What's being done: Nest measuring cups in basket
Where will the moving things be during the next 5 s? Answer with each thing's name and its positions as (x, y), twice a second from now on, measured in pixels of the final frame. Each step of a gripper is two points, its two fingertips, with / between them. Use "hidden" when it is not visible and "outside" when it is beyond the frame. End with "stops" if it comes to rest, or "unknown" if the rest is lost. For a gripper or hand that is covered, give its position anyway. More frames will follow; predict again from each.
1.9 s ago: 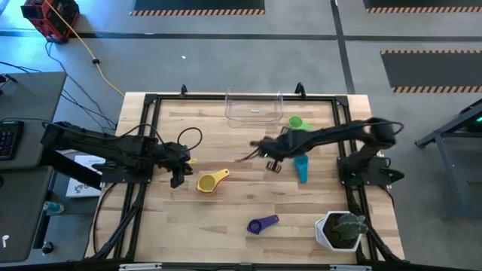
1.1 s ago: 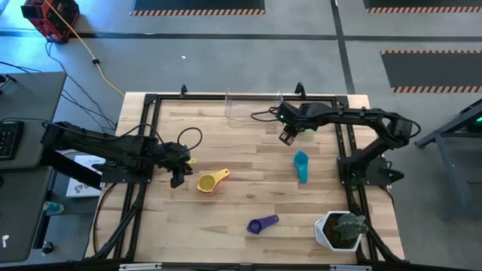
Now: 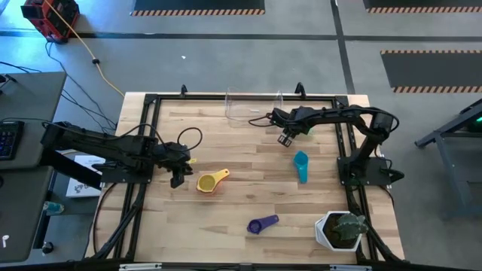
green measuring cup: (300, 126) (299, 126) hidden (261, 151) (228, 157) (214, 168) (212, 174) (212, 179) stops
robot's left gripper: (192, 170)/(192, 173) (192, 170)/(192, 173) (192, 170)/(192, 173) (187, 173)/(188, 175) (183, 181)/(184, 184) (176, 175)/(177, 178) stops
robot's right gripper: (291, 129)/(293, 126) (293, 126)/(293, 126) (289, 134)/(289, 134) (260, 154)/(260, 154) (226, 163)/(226, 163) (211, 175)/(211, 175) (210, 190)/(210, 190) (211, 188)/(211, 188) (211, 189)/(210, 186) (231, 180)/(231, 177) (258, 161)/(259, 158)

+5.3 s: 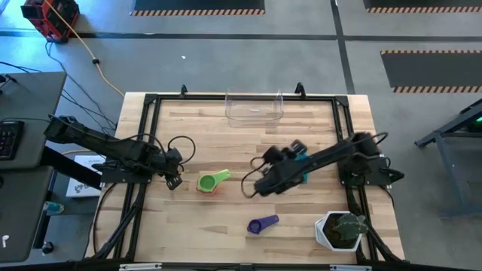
teal measuring cup: (301, 165) (301, 165) (301, 165) (301, 165) (301, 165) (299, 164) (269, 162) (245, 163) (230, 169) (215, 175) (212, 180)
robot's right gripper: (280, 150)/(283, 147) (302, 147)/(305, 145) (291, 155)/(294, 153) (291, 161)/(295, 157) (293, 164)/(297, 161) (294, 162)/(294, 162) (267, 164)/(267, 164) (234, 166)/(234, 166) (220, 166)/(220, 166) (211, 180)/(211, 180) (213, 188)/(213, 188)

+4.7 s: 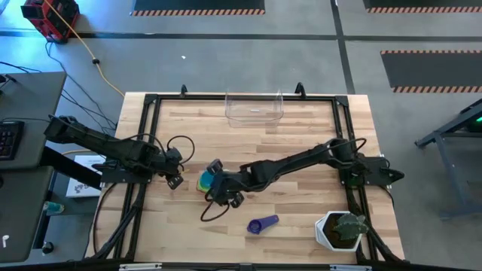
robot's right gripper: (212, 185)/(211, 185) (212, 188)/(212, 188) (211, 186)/(211, 186) (212, 185)/(211, 184) (211, 185)/(210, 184) (211, 185)/(210, 184) (211, 186)/(209, 183) (217, 192)/(216, 189) (239, 210)/(238, 206) (250, 221)/(249, 217) (254, 222)/(253, 218)

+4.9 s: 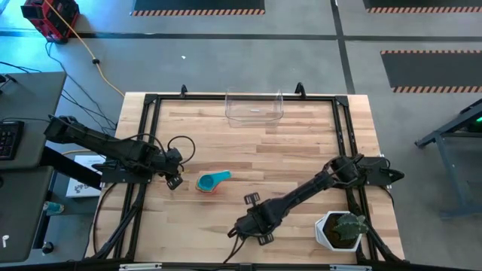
robot's right gripper: (254, 221)/(253, 217) (252, 223)/(252, 222) (243, 212)/(243, 212) (211, 181)/(211, 181) (202, 168)/(202, 168) (207, 174)/(207, 174) (207, 173)/(207, 173) (205, 176)/(205, 176) stops

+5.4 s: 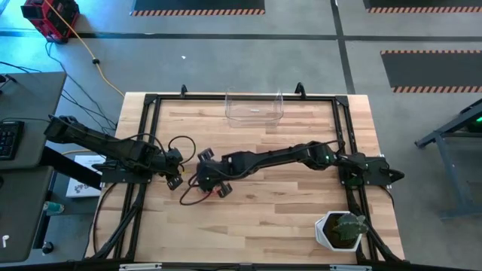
robot's right gripper: (206, 176)/(204, 173) (222, 187)/(221, 184) (224, 178)/(223, 175) (225, 182)/(224, 179) (225, 186)/(224, 183) (224, 182)/(223, 179) (226, 178)/(226, 175) (238, 180)/(237, 177) (253, 187)/(252, 185) (254, 188)/(253, 185) (252, 170)/(252, 168)

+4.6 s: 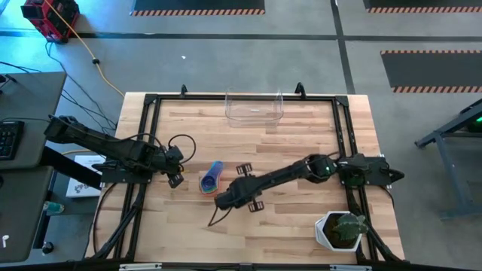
robot's right gripper: (253, 184)/(252, 182) (252, 168)/(252, 166) (252, 166)/(252, 164) (245, 175)/(243, 165) (234, 173)/(227, 162) (220, 176)/(212, 166) (218, 174)/(209, 164) (220, 174)/(211, 165) (220, 175)/(211, 166) (222, 176)/(213, 167) (221, 179)/(213, 170)

